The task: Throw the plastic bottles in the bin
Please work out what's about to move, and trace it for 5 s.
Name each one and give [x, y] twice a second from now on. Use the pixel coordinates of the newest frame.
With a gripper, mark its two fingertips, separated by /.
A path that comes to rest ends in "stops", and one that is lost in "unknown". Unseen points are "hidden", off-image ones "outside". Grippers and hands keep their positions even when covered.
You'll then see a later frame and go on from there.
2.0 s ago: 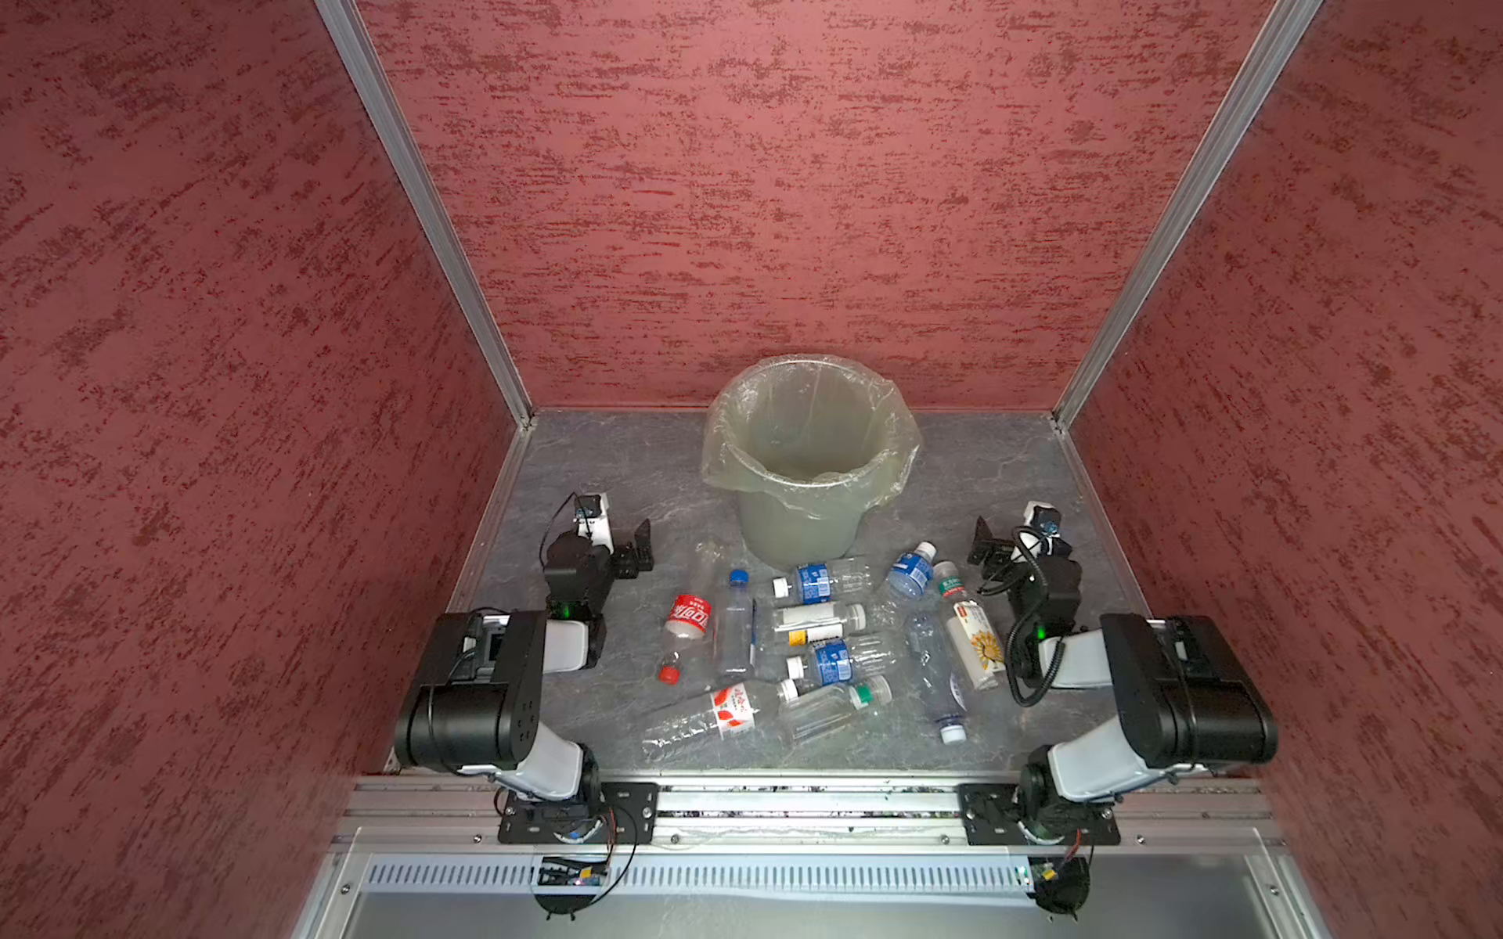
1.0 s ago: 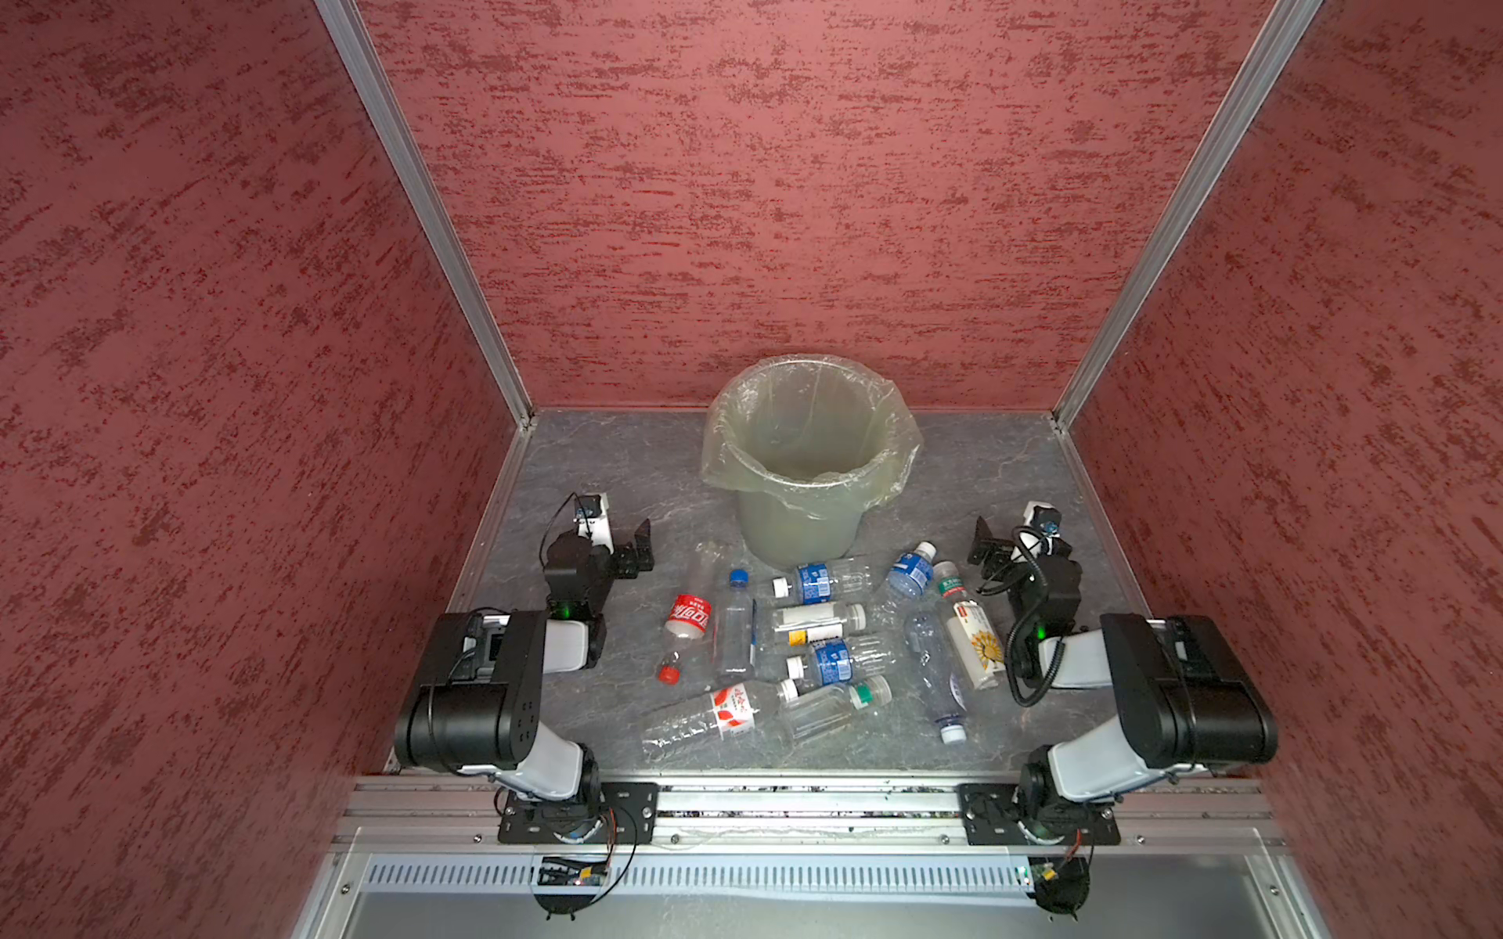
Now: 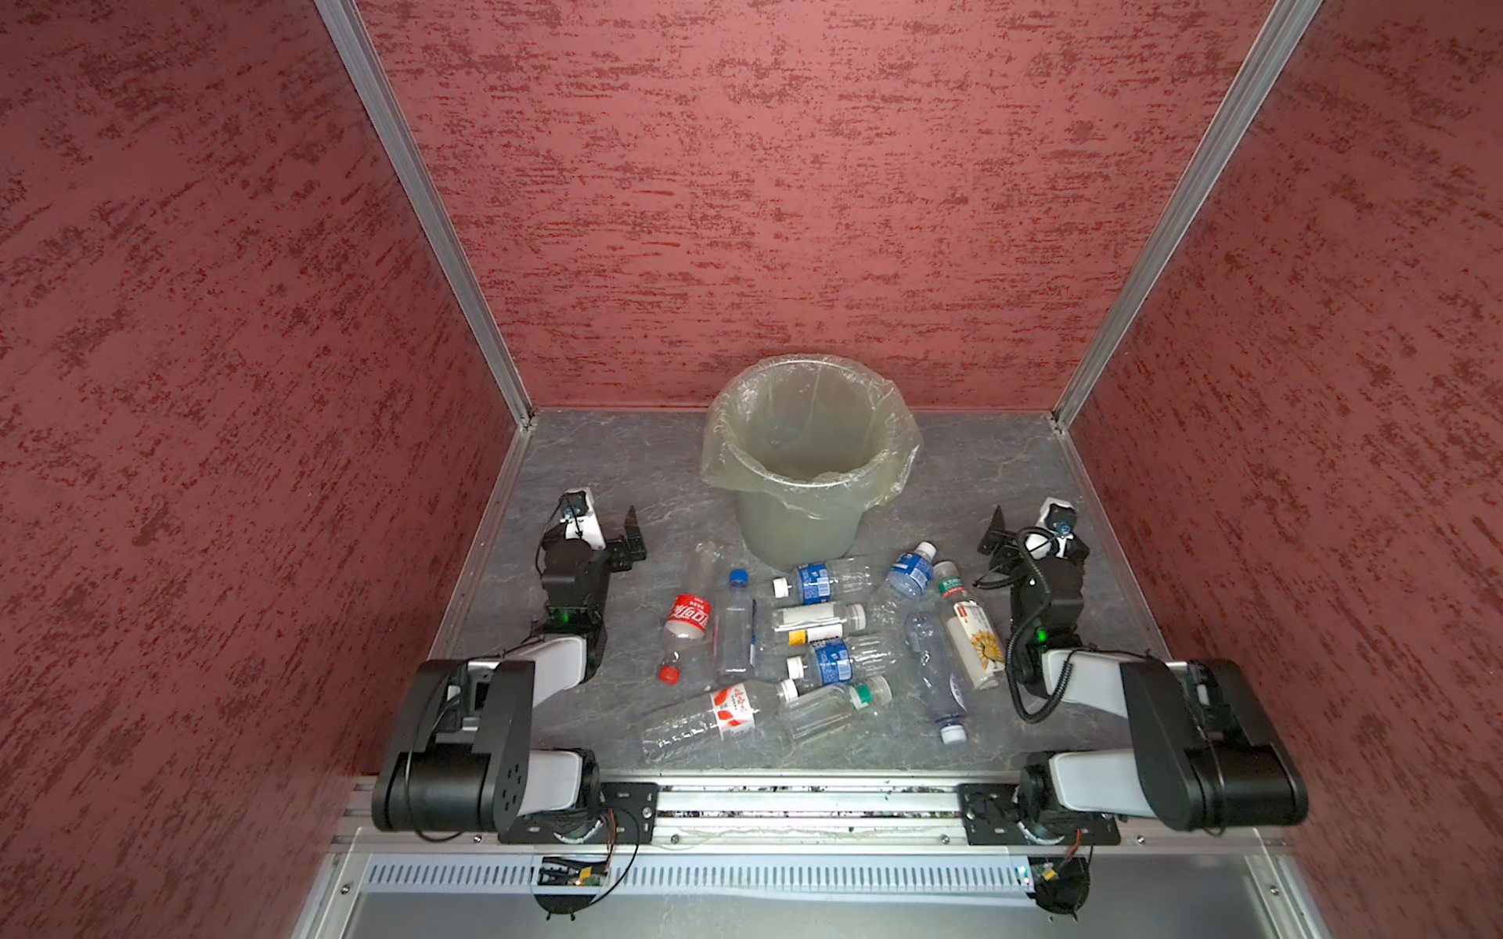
red-capped cola bottle: [690, 608] [690, 608] [690, 608] [690, 608] [688, 610] [685, 611] [683, 611] [683, 605] [683, 600] [672, 595] [653, 588]
robot's left gripper: [574, 517]/[632, 510] [565, 507]/[627, 491] [611, 550]/[669, 537] [653, 576]/[700, 568] [668, 593]/[712, 588] [671, 592]/[710, 588] [668, 595]/[706, 591] [670, 592]/[704, 587] [674, 585]/[710, 575] [681, 585]/[703, 581] [638, 549]/[662, 543]
robot's right gripper: [1002, 508]/[1062, 524] [1039, 473]/[1099, 512] [970, 512]/[1037, 532] [941, 546]/[1005, 558] [931, 559]/[994, 568] stops

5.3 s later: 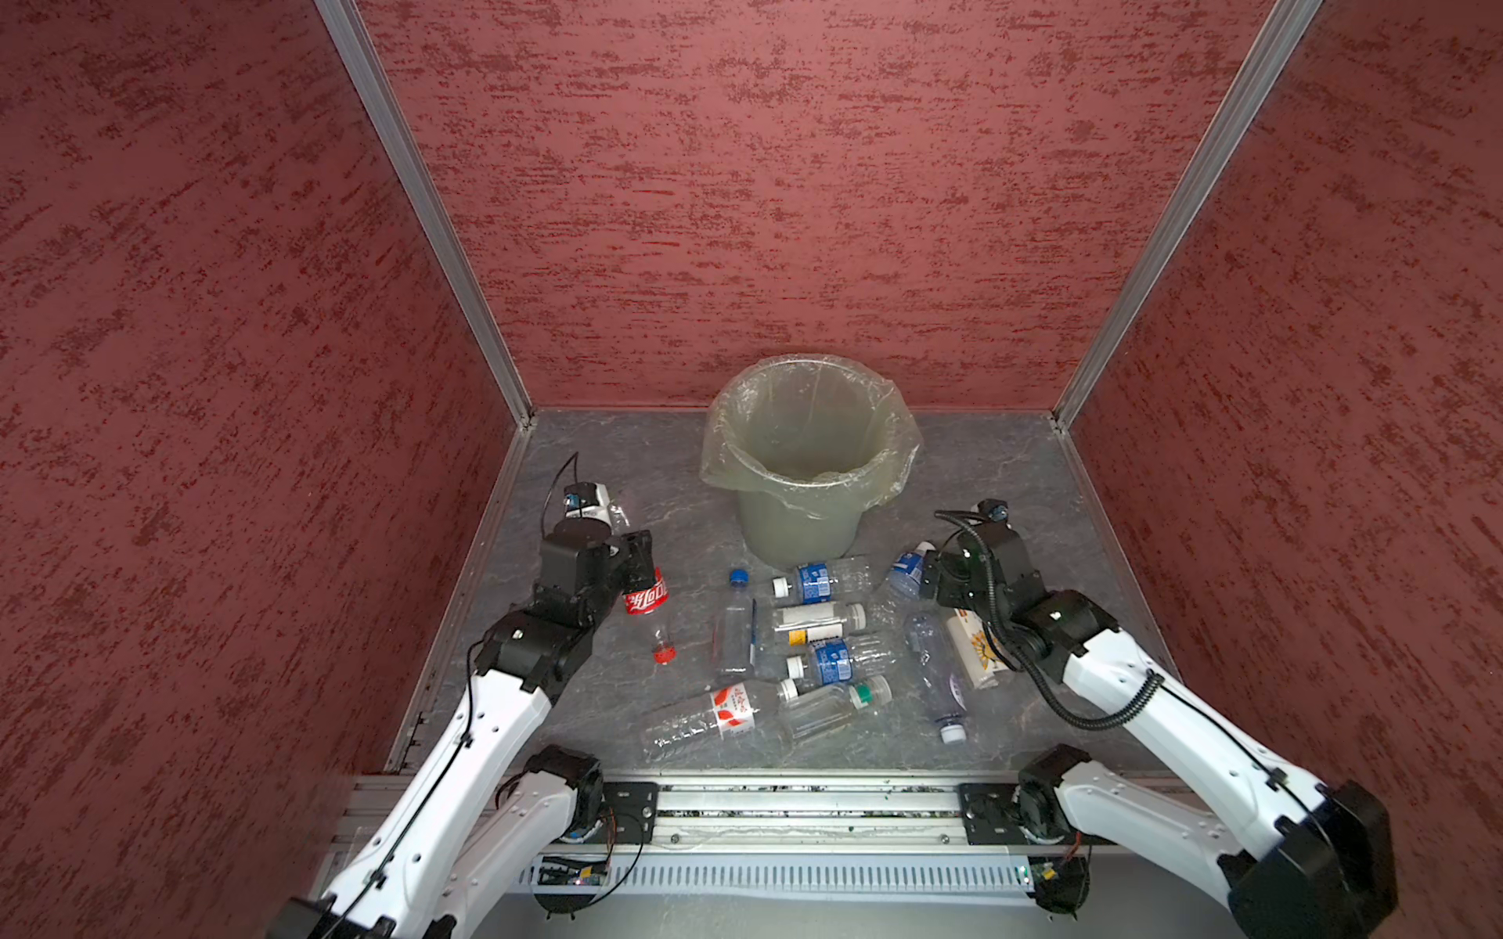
red-capped cola bottle: [641, 585] [617, 530] [624, 453] hidden hidden hidden hidden hidden hidden hidden hidden
robot's left gripper: [624, 541]/[648, 536] [604, 496]/[630, 493] [611, 424]/[637, 422] [728, 293]/[783, 282] [702, 330]/[765, 330] [671, 482]/[729, 482] [662, 539]/[713, 532] [672, 548]/[718, 539] stops
robot's right gripper: [924, 562]/[986, 570] [925, 562]/[986, 570] [926, 561]/[987, 570] [931, 558]/[993, 567] [932, 564]/[994, 574] [942, 574]/[1001, 587] [937, 586]/[994, 596] [943, 606]/[997, 613] [947, 615]/[987, 619] [948, 601]/[989, 608] [948, 598]/[985, 605]

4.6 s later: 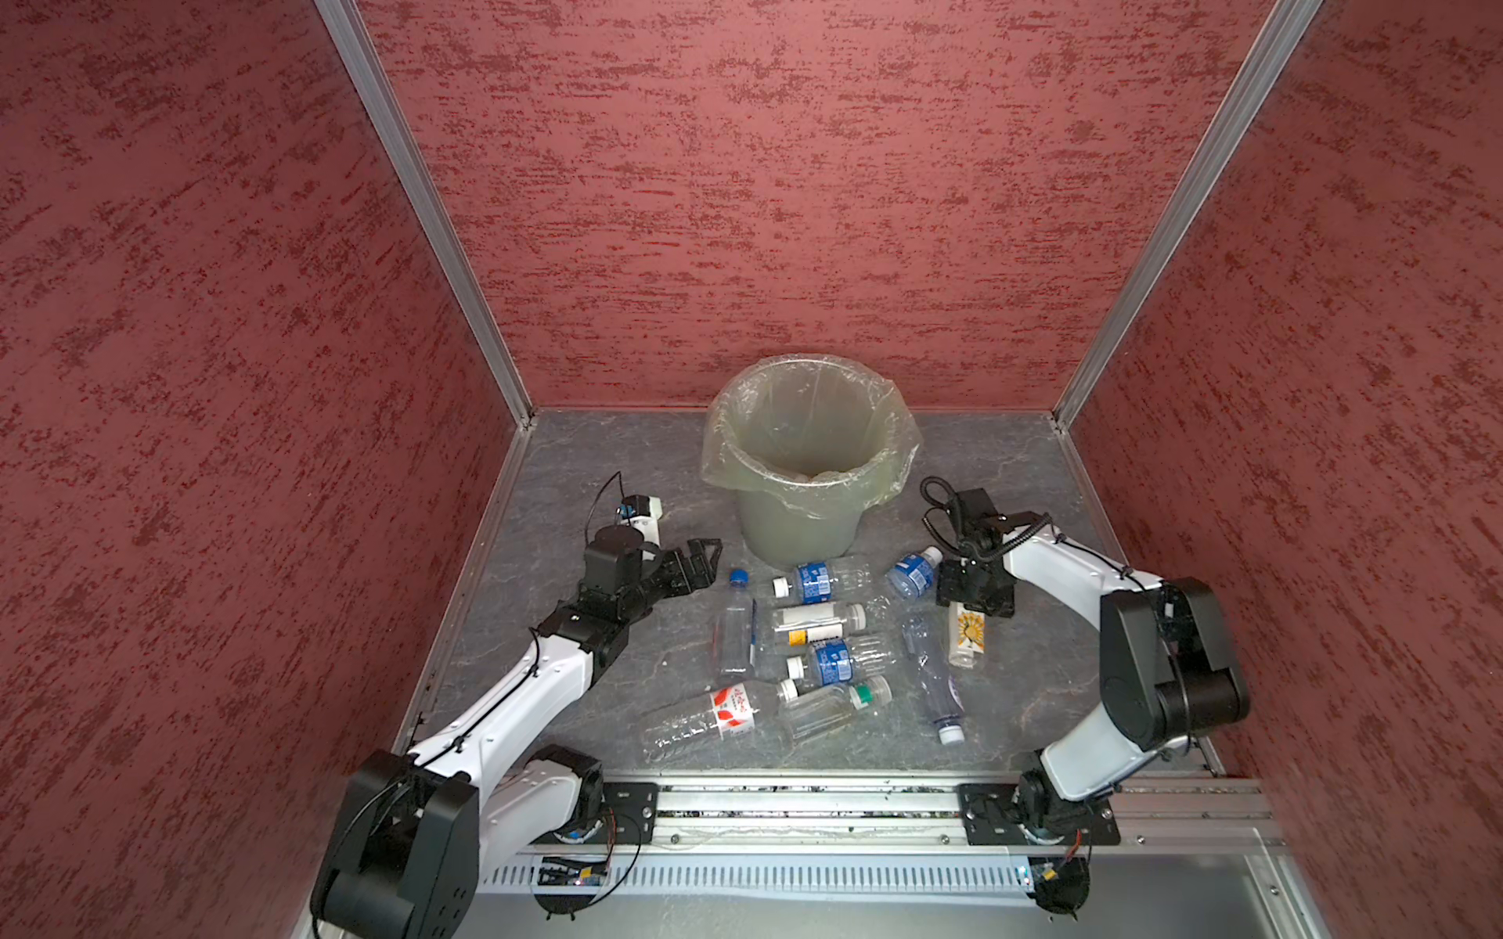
green-capped bottle with white and yellow label: [968, 622] [968, 618] [969, 612] [985, 564] [972, 521] [902, 472] [831, 423] [838, 461] [841, 477] stops
robot's left gripper: [673, 554]/[720, 545] [670, 559]/[716, 547] [670, 560]/[715, 547] [672, 558]/[716, 546] [676, 559]/[719, 547] [678, 558]/[721, 546] [679, 560]/[721, 548] [683, 560]/[727, 550] [693, 563]/[743, 560] [702, 595]/[751, 597] [711, 600]/[765, 603]
robot's right gripper: [946, 602]/[987, 608] [947, 598]/[984, 606] [946, 599]/[978, 606] [965, 539]/[1000, 547] [953, 515]/[992, 514] [908, 483]/[950, 474] [820, 305]/[890, 305] [866, 353]/[938, 352] [916, 469]/[983, 470] [933, 525]/[997, 531] [941, 548]/[1005, 558]

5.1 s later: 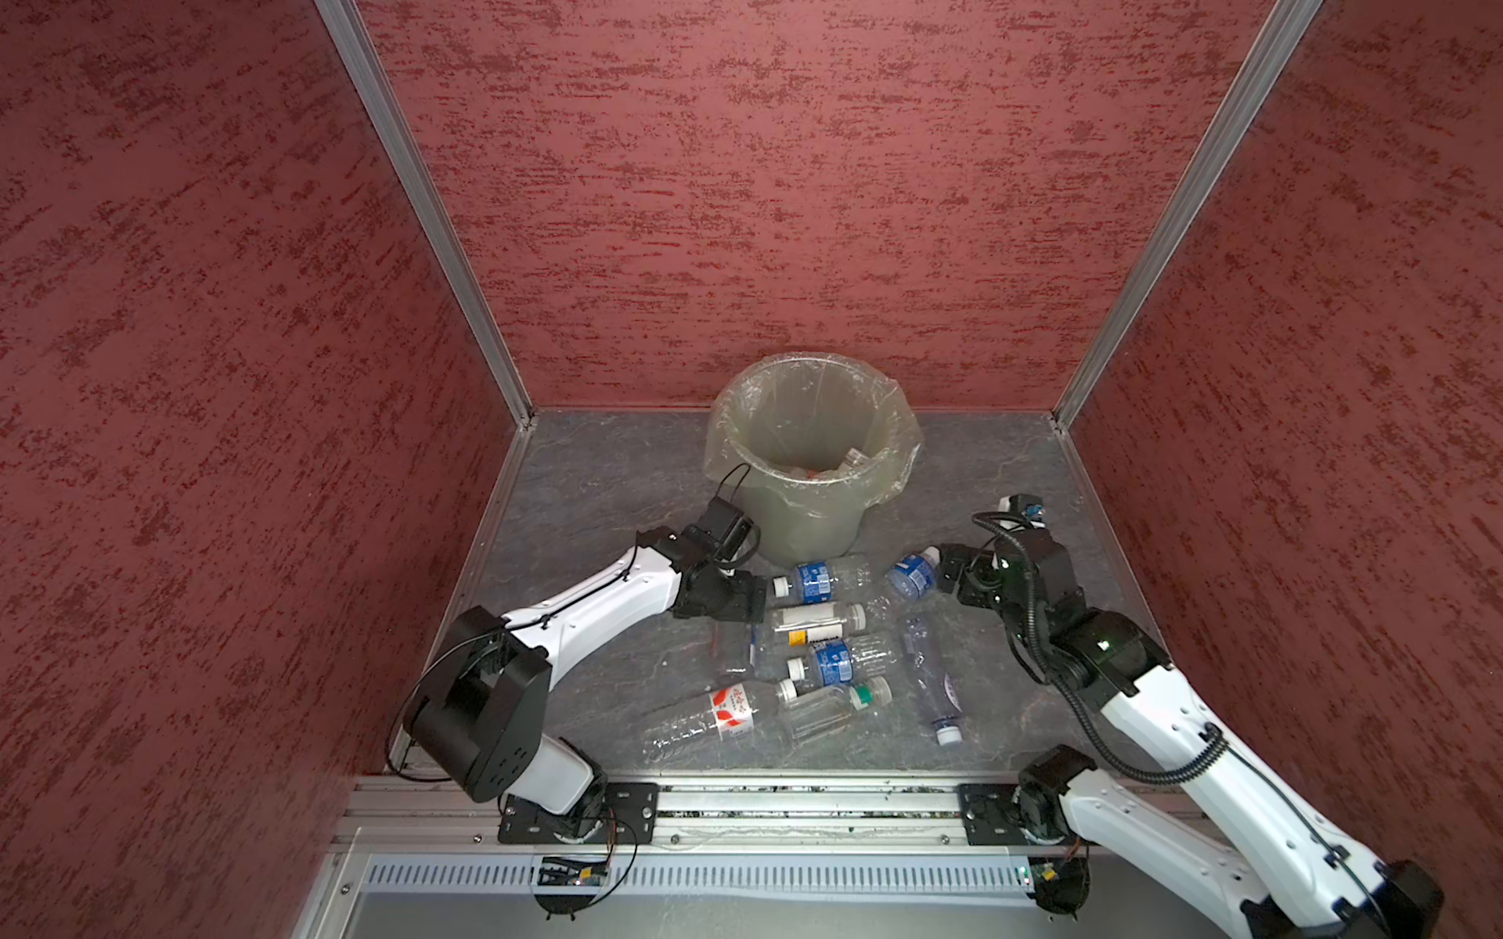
blue-capped clear bottle: [737, 624] [737, 624] [730, 624] [726, 622] [713, 616] [685, 594] [660, 562] [698, 472] [788, 402] [830, 479] [815, 508]
robot's left gripper: [708, 608]/[761, 612] [709, 631]/[758, 637] [709, 630]/[752, 634] [713, 632]/[748, 636] [703, 627]/[733, 629] [674, 599]/[705, 598] [653, 564]/[685, 564] [669, 497]/[702, 502] [765, 326]/[829, 335] [740, 356]/[807, 368] [711, 458]/[774, 478]

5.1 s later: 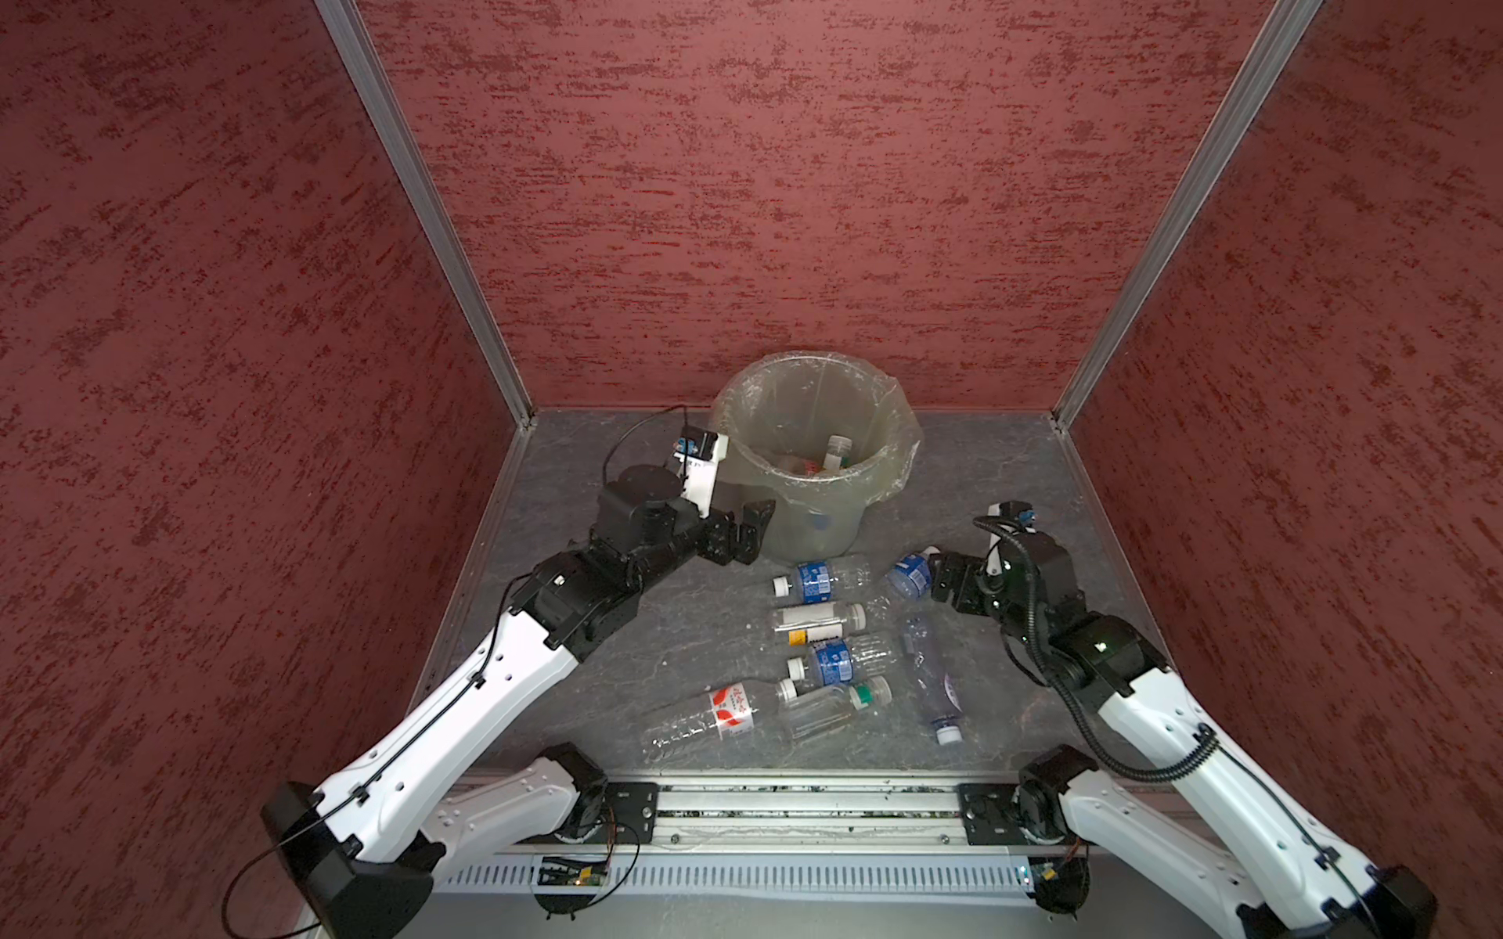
white-capped bottle with red and white label: [714, 716] [714, 716] [714, 716] [714, 716] [714, 716] [714, 716] [699, 714] [696, 704] [702, 689] [706, 668] [707, 662]
robot's left gripper: [711, 484]/[773, 507] [713, 557]/[772, 584] [711, 619]/[771, 644] [706, 680]/[766, 710] [693, 692]/[752, 722] [686, 698]/[745, 726] [663, 693]/[724, 704] [671, 670]/[718, 666] [688, 633]/[720, 629] [674, 609]/[731, 602] [669, 639]/[728, 630]

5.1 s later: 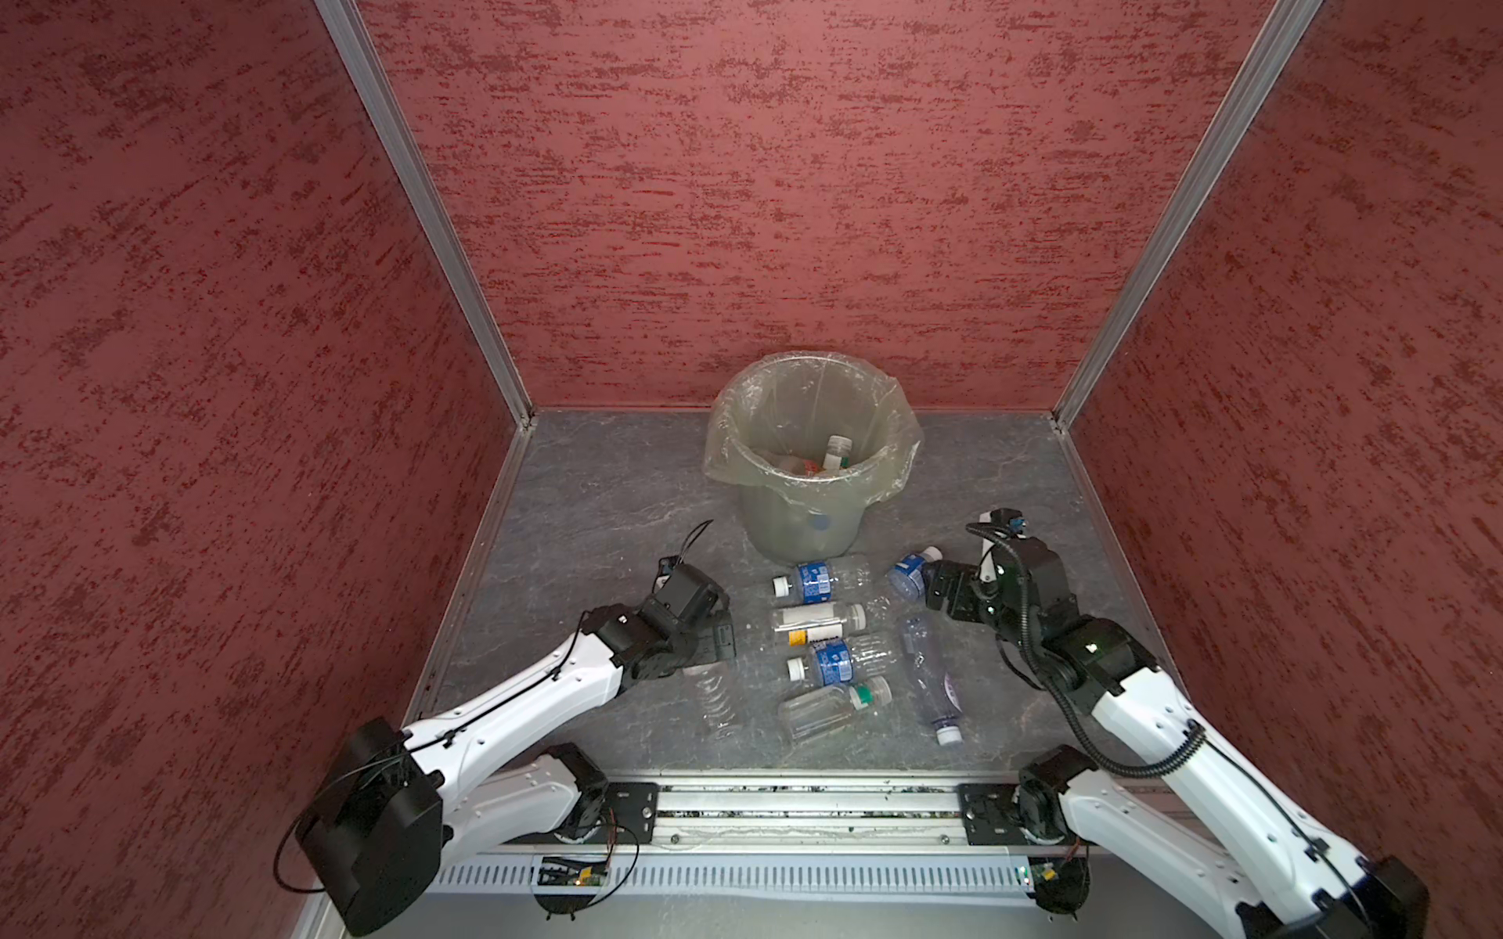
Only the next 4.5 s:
white-capped bottle with red and white label: [707, 662] [712, 662] [713, 662] [714, 662] [711, 661] [708, 658] [702, 641] [686, 602] [658, 566] [654, 502]
robot's left gripper: [668, 646]/[728, 636] [677, 664]/[736, 655] [685, 658]/[734, 650] [685, 663]/[728, 656] [685, 669]/[727, 660] [690, 672]/[728, 665] [696, 654]/[726, 647] [684, 614]/[712, 609] [660, 572]/[688, 573] [651, 501]/[681, 506]

